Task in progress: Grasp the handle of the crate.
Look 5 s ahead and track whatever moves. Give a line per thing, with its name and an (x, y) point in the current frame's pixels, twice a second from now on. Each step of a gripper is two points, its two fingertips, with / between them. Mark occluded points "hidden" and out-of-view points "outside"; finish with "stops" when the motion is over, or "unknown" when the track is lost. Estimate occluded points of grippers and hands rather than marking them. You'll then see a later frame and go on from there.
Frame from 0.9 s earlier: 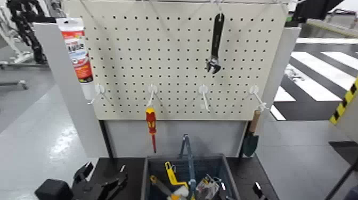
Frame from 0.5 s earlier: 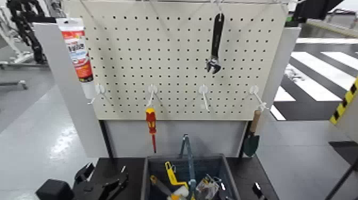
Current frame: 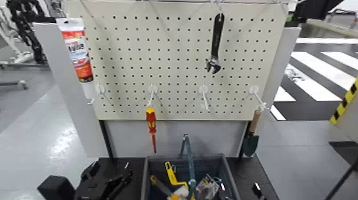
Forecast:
robot's left gripper: (98, 166)/(129, 167) (120, 164)/(144, 162) (140, 160)/(157, 156) (156, 162)/(166, 153) (167, 161)/(173, 149) (177, 159)/(182, 146) (186, 159)/(190, 145) (191, 158)/(193, 146) (196, 154)/(196, 151) (198, 155)/(198, 153) (197, 157)/(197, 156)

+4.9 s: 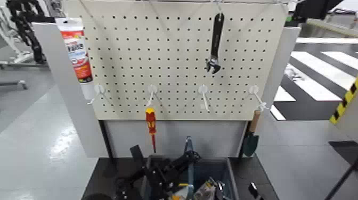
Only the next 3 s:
gray crate with blue handle: (191, 188) (186, 185) (187, 190) (187, 194) (188, 195) stops
robot's left gripper: (198, 156)/(198, 155) (195, 157)/(196, 156) (198, 164)/(198, 163) (200, 174)/(200, 173) (203, 178)/(203, 177) stops

